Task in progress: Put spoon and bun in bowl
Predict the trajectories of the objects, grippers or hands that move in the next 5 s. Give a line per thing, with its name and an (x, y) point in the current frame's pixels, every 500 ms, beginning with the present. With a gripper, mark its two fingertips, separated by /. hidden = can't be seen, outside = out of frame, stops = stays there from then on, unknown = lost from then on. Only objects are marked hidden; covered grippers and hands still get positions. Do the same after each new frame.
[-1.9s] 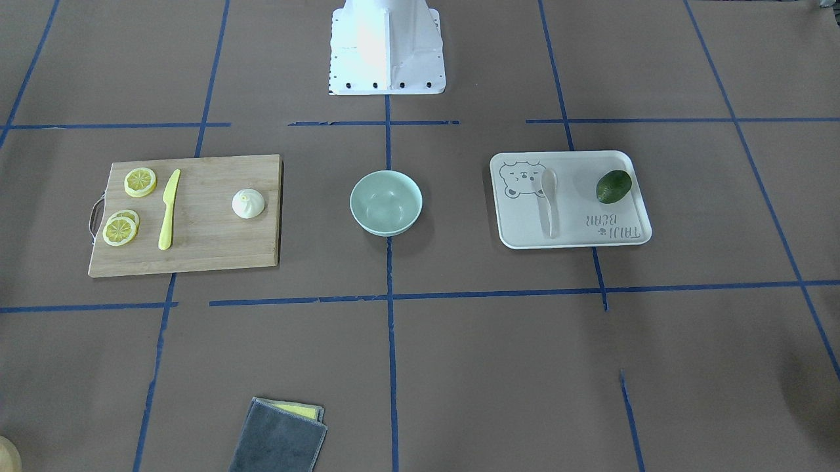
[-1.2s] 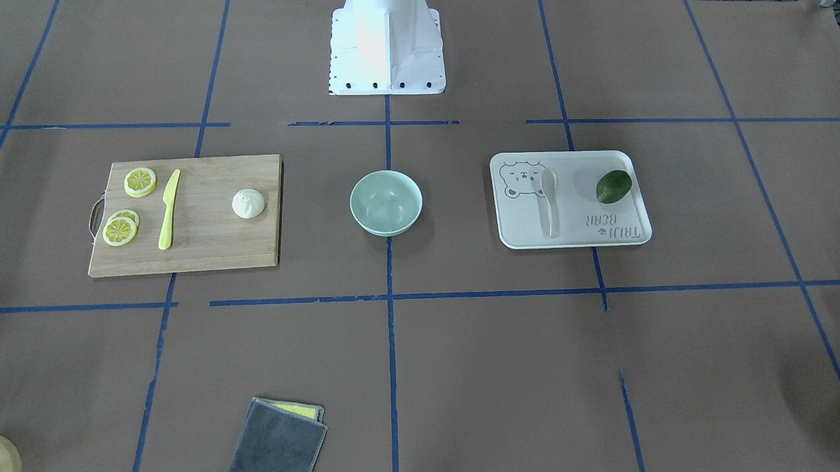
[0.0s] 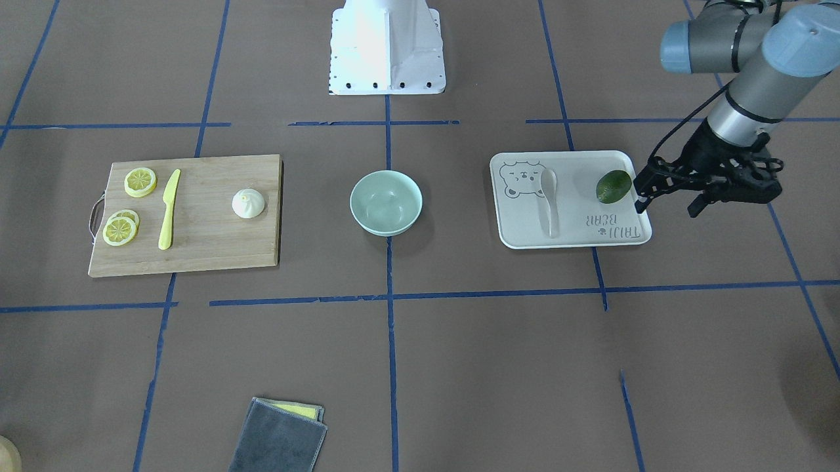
white spoon: (549, 201) (549, 201) (549, 201) (549, 201) (549, 201) (549, 201) (551, 201) (554, 195) (530, 195) (486, 201) (445, 207)
robot's left gripper: (693, 215)/(644, 211) (617, 211)/(572, 213) (584, 215)/(544, 218) (575, 216)/(541, 219) (568, 214)/(539, 217) (563, 215)/(541, 217) (556, 216)/(548, 216) (564, 205)/(556, 206) (528, 209)/(520, 210) (486, 221)/(478, 223) (457, 225)/(450, 228)
robot's right gripper: outside outside outside outside outside outside (15, 226)/outside (67, 229)/(17, 227) (158, 231)/(110, 229) (233, 223)/(187, 222) (262, 213)/(217, 213)

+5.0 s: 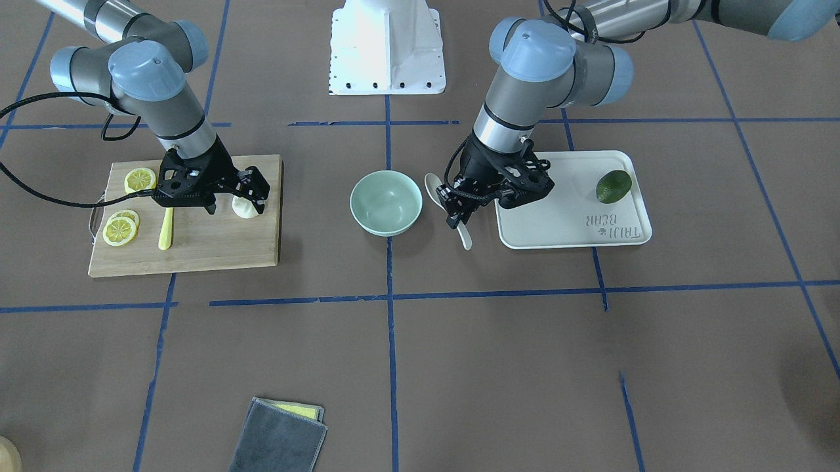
white spoon: (446, 207) (434, 209) (422, 210) (411, 212) (401, 214) stops
white bun: (248, 203) (248, 203) (248, 203) (249, 203) (249, 203) (285, 199) (338, 193) (380, 190) (381, 196) (383, 200) (388, 195)
robot's left gripper: (460, 226)/(453, 228) (442, 228)/(435, 231) (434, 227)/(427, 230) (413, 222)/(406, 225) (409, 219)/(395, 224) (451, 200)/(409, 206) (537, 206)/(488, 211) (622, 222)/(568, 225) (704, 234)/(644, 233) (832, 230)/(765, 225) outside
robot's right gripper: (261, 213)/(216, 214) (267, 208)/(223, 208) (268, 204)/(225, 205) (256, 207)/(241, 207) (255, 203)/(249, 204) (282, 202)/(276, 203) (360, 190)/(354, 190) (394, 189)/(382, 190) (410, 183)/(370, 187) (413, 181)/(368, 185) (396, 178)/(350, 182)

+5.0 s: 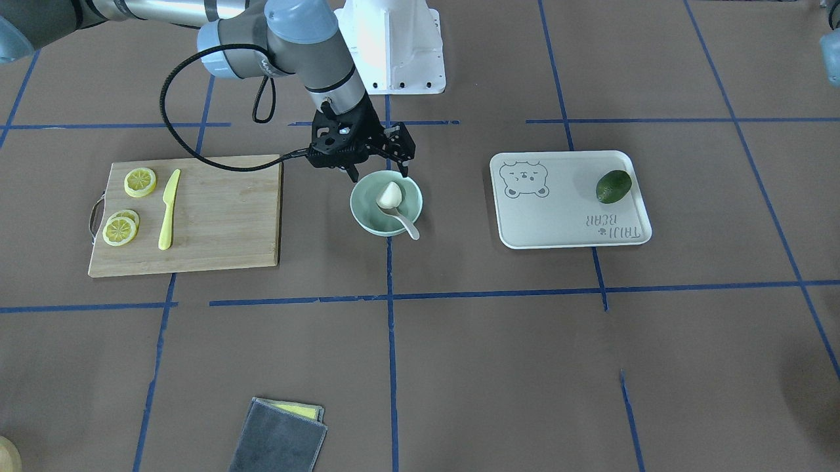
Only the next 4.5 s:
robot's right gripper: (402, 178)/(356, 182) (303, 192)/(250, 197) (132, 223)/(70, 233) outside outside outside stops

